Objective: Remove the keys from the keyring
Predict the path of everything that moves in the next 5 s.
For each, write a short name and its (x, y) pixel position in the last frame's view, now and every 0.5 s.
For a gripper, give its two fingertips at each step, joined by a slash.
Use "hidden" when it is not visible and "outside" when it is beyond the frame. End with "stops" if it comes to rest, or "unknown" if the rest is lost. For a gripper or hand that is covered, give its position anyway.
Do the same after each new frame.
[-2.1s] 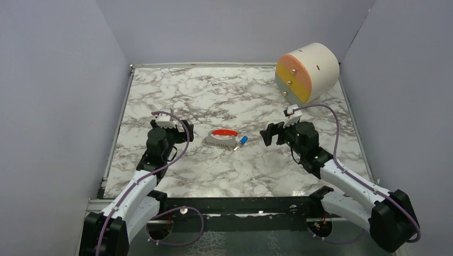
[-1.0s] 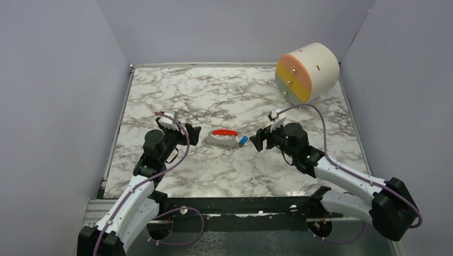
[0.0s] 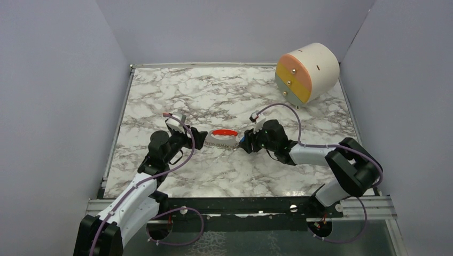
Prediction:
key with blue tag: (242, 142) hidden hidden (237, 137) (235, 136) (235, 136) (236, 136) (236, 137) (236, 137) (235, 136) hidden
robot's left gripper: (191, 126)/(207, 132) (192, 127)/(205, 131) (192, 127)/(204, 131) (192, 127)/(203, 131) (197, 129)/(198, 129) stops
robot's right gripper: (239, 144)/(246, 140) (237, 144)/(243, 140) (238, 147)/(243, 144) (236, 144)/(239, 142) (235, 139)/(236, 138) (232, 137)/(246, 126) (238, 141)/(239, 140) (236, 144)/(240, 141) (235, 147)/(240, 144) (234, 144)/(234, 143) (229, 124)/(230, 124)

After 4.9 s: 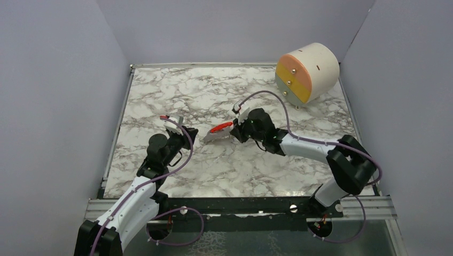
grey keyring plate with red handle: (219, 132) (237, 124) (238, 130) (233, 124) (235, 127) (236, 130) (232, 127) (237, 126) (232, 127) stops
robot's left gripper: (196, 128)/(198, 129) (201, 125)/(203, 126) (218, 125)/(223, 129) (230, 125)/(239, 136) (227, 117)/(238, 128) (225, 113)/(236, 122) (232, 115)/(239, 120) (239, 121)/(239, 121) (233, 124)/(233, 124) stops
robot's right gripper: (230, 132)/(231, 132) (233, 114)/(234, 113) (235, 114)/(236, 113) (236, 115)/(237, 114) (237, 115)/(238, 114) (237, 117)/(238, 116) (237, 118)/(237, 118) (236, 119)/(237, 118) (243, 118)/(247, 114) (240, 133)/(245, 126) (237, 137)/(242, 129)

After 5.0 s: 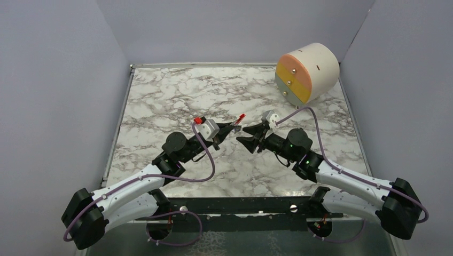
grey keyring plate with red handle: (233, 126) (235, 128) (235, 128) (235, 128) (234, 131) (237, 128) (239, 127) (241, 130) stops
key with blue tag: (238, 130) (240, 132) (238, 132) (239, 132) (242, 128) (246, 119) (249, 115) (250, 117) stops
robot's left gripper: (235, 124)/(235, 125) (237, 128)/(237, 128) (236, 128)/(236, 128) (236, 128)/(236, 128) (228, 121)/(233, 127) (223, 120)/(231, 130) (217, 108)/(228, 120) (232, 112)/(239, 123) (237, 113)/(245, 127) (242, 117)/(246, 124) (245, 119)/(247, 122)
robot's right gripper: (237, 137)/(242, 129) (234, 134)/(240, 125) (233, 134)/(237, 127) (234, 132)/(236, 128) (239, 128)/(240, 127) (249, 116)/(250, 115) (248, 115)/(249, 114) (248, 116)/(248, 115) stops

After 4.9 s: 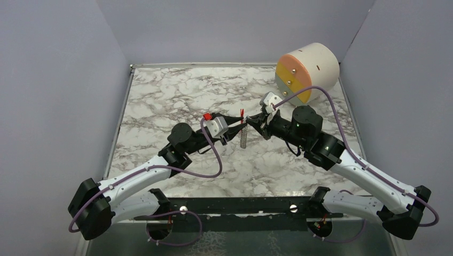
grey keyring plate with red handle: (243, 129) (242, 127) (234, 127) (230, 129) (222, 126) (236, 136) (243, 144) (237, 133) (234, 127) (239, 130) (239, 136)
key with blue tag: (249, 120) (250, 120) (248, 122) (246, 124) (242, 129) (242, 130) (244, 130) (245, 126) stops
robot's left gripper: (245, 118)/(247, 123) (246, 119)/(246, 119) (241, 118)/(241, 118) (239, 119)/(239, 119) (238, 123)/(238, 123) (235, 123)/(235, 123) (235, 126)/(235, 126) (237, 125)/(237, 125) (239, 121)/(239, 121) (237, 117)/(241, 123) (228, 121)/(234, 130)
robot's right gripper: (246, 119)/(247, 118) (247, 119)/(248, 118) (246, 122)/(247, 121) (244, 123)/(245, 122) (239, 129)/(239, 128) (238, 131)/(239, 130) (244, 130)/(244, 128) (243, 126)/(243, 124) stops

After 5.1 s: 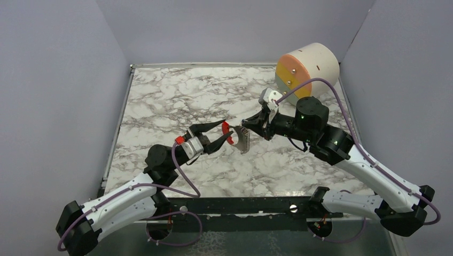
grey keyring plate with red handle: (239, 138) (243, 138) (240, 135) (239, 137) (242, 139) (240, 137) (240, 130) (248, 129) (244, 137) (237, 145) (241, 136)
robot's left gripper: (227, 120)/(233, 130) (234, 122)/(238, 129) (236, 126)/(238, 129) (238, 129)/(239, 132) (241, 129)/(242, 132) (241, 127)/(241, 129) (241, 127)/(241, 127) (247, 117)/(247, 117) (234, 116)/(241, 134) (229, 127)/(232, 135) (230, 107)/(233, 111)

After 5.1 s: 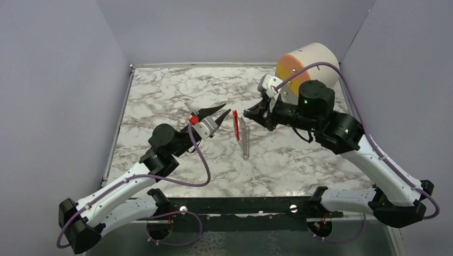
grey keyring plate with red handle: (242, 134) (241, 125) (242, 128) (246, 133) (245, 133) (247, 134) (249, 132) (245, 130) (247, 134) (246, 132) (236, 124)
robot's left gripper: (227, 104)/(231, 109) (219, 99)/(225, 104) (215, 97)/(221, 102) (221, 105)/(226, 111) (230, 110)/(235, 118) (234, 110)/(240, 119) (213, 100)/(220, 107) (230, 105)/(234, 111) (236, 106)/(240, 112) stops

